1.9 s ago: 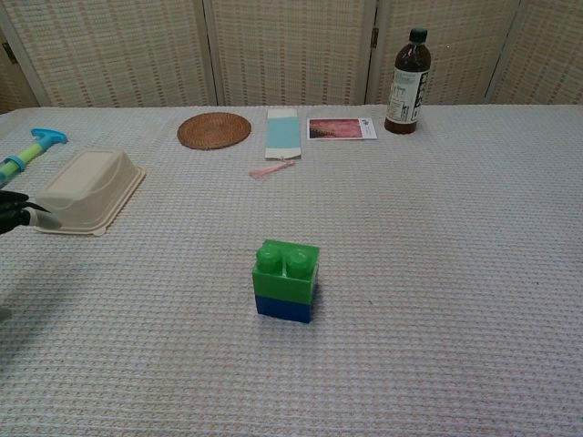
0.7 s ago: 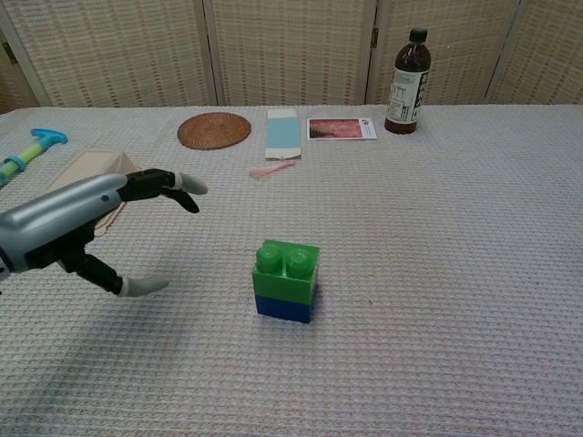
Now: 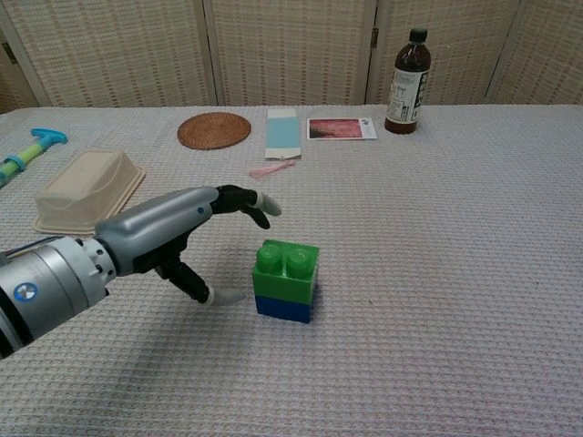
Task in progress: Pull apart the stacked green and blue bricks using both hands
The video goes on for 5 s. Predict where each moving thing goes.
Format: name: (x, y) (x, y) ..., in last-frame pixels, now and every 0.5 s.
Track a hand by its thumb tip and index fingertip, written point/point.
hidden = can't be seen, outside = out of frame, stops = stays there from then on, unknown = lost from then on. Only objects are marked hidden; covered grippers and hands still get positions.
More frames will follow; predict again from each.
green toy brick: (286, 270) (286, 270) (282, 273) (267, 259) (249, 224) (241, 200) (240, 194) (245, 197) (248, 199) stops
blue toy brick: (286, 292) (286, 292) (284, 293) (271, 279) (258, 246) (253, 223) (253, 218) (257, 221) (261, 223) stops
left robot hand: (246, 294)/(280, 213) (265, 302)/(298, 230) (270, 297)/(294, 241) (255, 284)/(276, 228) (239, 251)/(256, 191) (232, 227)/(246, 167) (232, 221)/(245, 161) (236, 224)/(250, 163) (240, 227)/(254, 165) stops
right robot hand: outside outside outside outside (568, 281)/(514, 193) (465, 265)/(428, 190) (381, 256)/(354, 182) (324, 253)/(302, 178) (296, 252)/(282, 184) (279, 250)/(274, 188) (269, 249)/(272, 191)

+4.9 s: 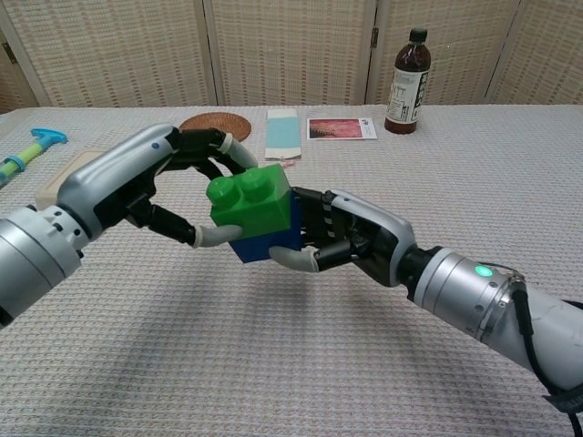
green toy brick: (251, 201) (251, 198) (253, 197) (255, 197) (257, 194) (254, 172) (207, 166) (170, 208) (158, 245) (165, 263) (169, 268)
blue toy brick: (264, 227) (264, 223) (266, 220) (268, 219) (272, 220) (280, 224) (312, 218) (377, 219) (417, 232) (389, 255) (369, 265)
left robot hand: (242, 230)/(257, 168) (243, 228)/(257, 165) (243, 225)/(257, 163) (244, 225)/(258, 162) (246, 221)/(260, 158) (243, 200)/(254, 135) (197, 191)/(207, 130) (159, 232)/(170, 176) (146, 267)/(160, 215) (147, 283)/(168, 209) (101, 291)/(136, 198)
right robot hand: (270, 250)/(272, 191) (269, 246)/(272, 188) (272, 244)/(275, 187) (275, 243)/(278, 187) (279, 245)/(283, 190) (289, 252)/(292, 196) (324, 246)/(320, 185) (392, 242)/(374, 186) (435, 252)/(408, 198) (462, 256)/(414, 195) outside

